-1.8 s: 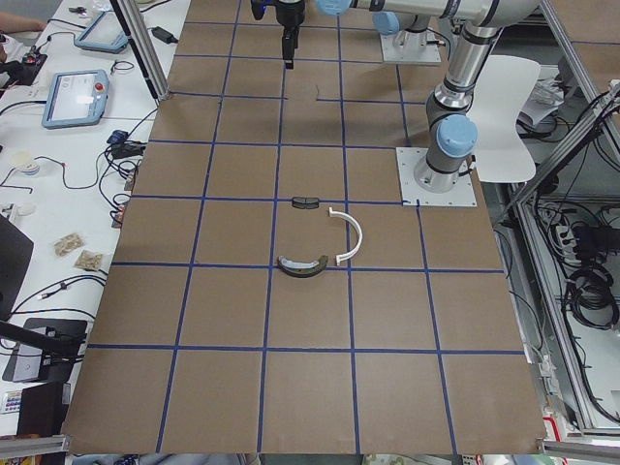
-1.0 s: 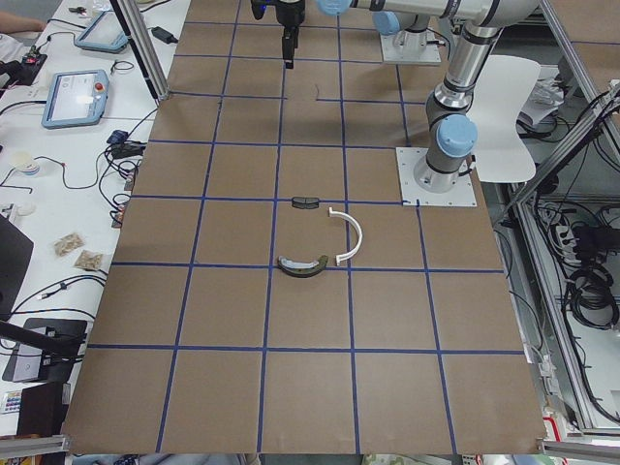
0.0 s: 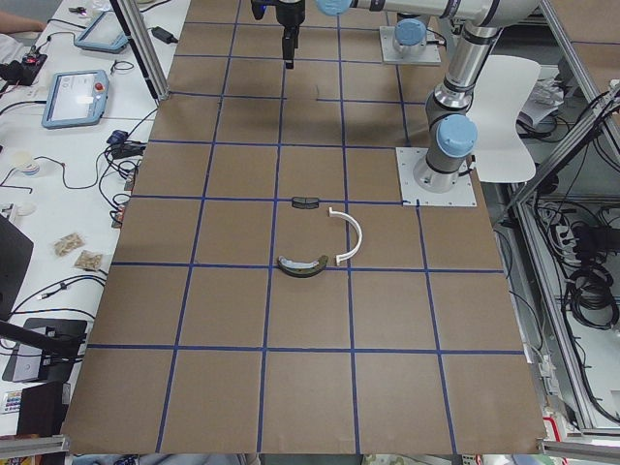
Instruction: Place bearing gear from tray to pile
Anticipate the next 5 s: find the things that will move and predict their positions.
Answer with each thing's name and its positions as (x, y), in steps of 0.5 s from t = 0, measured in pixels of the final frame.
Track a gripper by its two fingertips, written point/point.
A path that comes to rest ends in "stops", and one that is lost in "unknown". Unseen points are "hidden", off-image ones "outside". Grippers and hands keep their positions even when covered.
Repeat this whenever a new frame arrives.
small black bearing gear: hidden hidden (264, 79) (268, 85) (274, 95) (276, 99) stops
robot's left gripper: (290, 70)/(294, 51) (290, 70)/(294, 51) (290, 70)/(294, 51) (290, 70)/(294, 51) (290, 70)/(294, 51) (290, 70)/(294, 51) (288, 76)/(293, 56) (287, 84)/(288, 66) (278, 98)/(280, 83) (272, 105)/(274, 91) (274, 106)/(275, 101)
robot's right gripper: outside (265, 31)/(263, 28) (261, 66)/(260, 63) (271, 92)/(270, 88) (271, 87)/(269, 80) (266, 40)/(262, 28) outside outside outside outside outside

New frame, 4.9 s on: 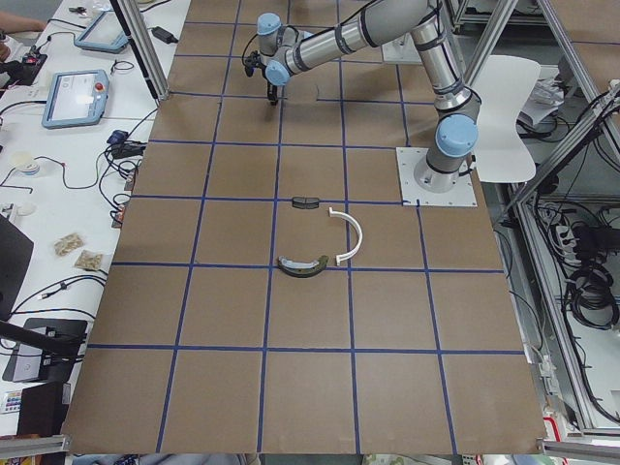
small black bearing gear: (273, 102) (271, 103) (265, 134) (259, 168) (271, 197) (286, 212) (298, 221) (309, 228) stops
robot's left gripper: (274, 106)/(275, 101) (272, 105)/(273, 101) (256, 131)/(259, 127) (259, 181)/(261, 176) (283, 213)/(284, 206) (308, 225)/(308, 219) (304, 230)/(305, 219) (284, 228)/(286, 203) (263, 197)/(268, 172) (254, 177)/(258, 153) (250, 152)/(254, 131)
robot's right gripper: outside outside outside outside outside outside outside (292, 3)/outside (291, 51)/(291, 48) (289, 84)/(289, 80) (290, 99)/(287, 89)

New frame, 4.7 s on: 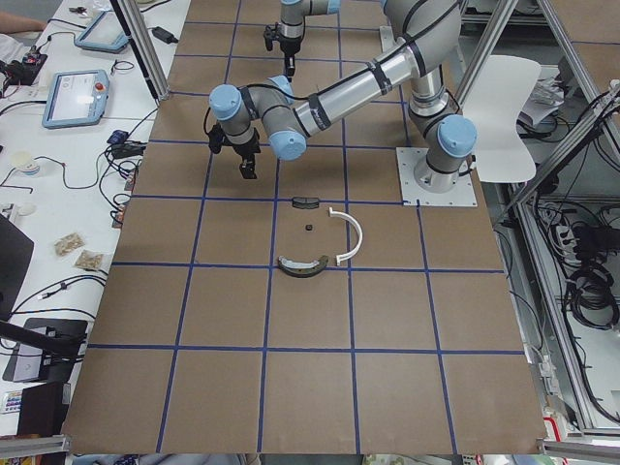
small black bearing gear: (290, 78) hidden (288, 101) (288, 101) (288, 101) (288, 101) (288, 102) (288, 108) (286, 145) (284, 183) (284, 216)
robot's left gripper: (252, 169)/(255, 146) (252, 145)/(254, 124) (265, 112)/(265, 93) (284, 93)/(282, 77) (297, 107)/(294, 91) (292, 109)/(290, 94) (290, 109)/(288, 98) (288, 107)/(287, 102) (273, 124)/(273, 119) (269, 179)/(272, 173) (290, 217)/(292, 210)
robot's right gripper: (289, 93)/(288, 89) (286, 91)/(283, 79) (279, 23)/(279, 10) outside outside outside stops

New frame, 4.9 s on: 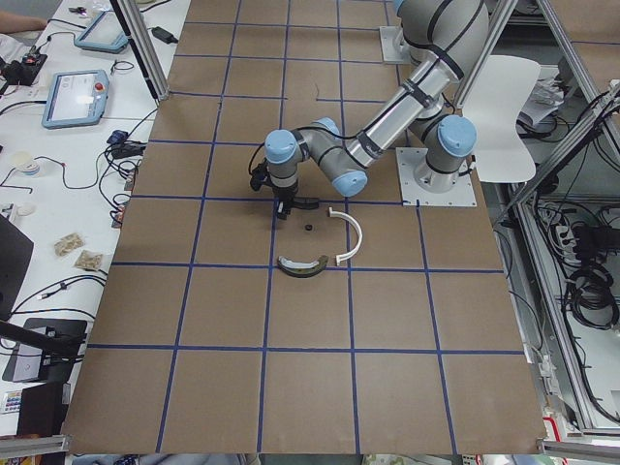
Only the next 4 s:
small black bearing gear: (282, 216) (297, 219) (306, 221) stops
robot's left gripper: (287, 214)/(289, 207) (303, 224)/(305, 217) (306, 224)/(308, 216) (303, 228)/(307, 211) (279, 206)/(288, 185) (269, 151)/(274, 131) (278, 95)/(279, 76) (281, 79)/(282, 60) (288, 76)/(291, 57)

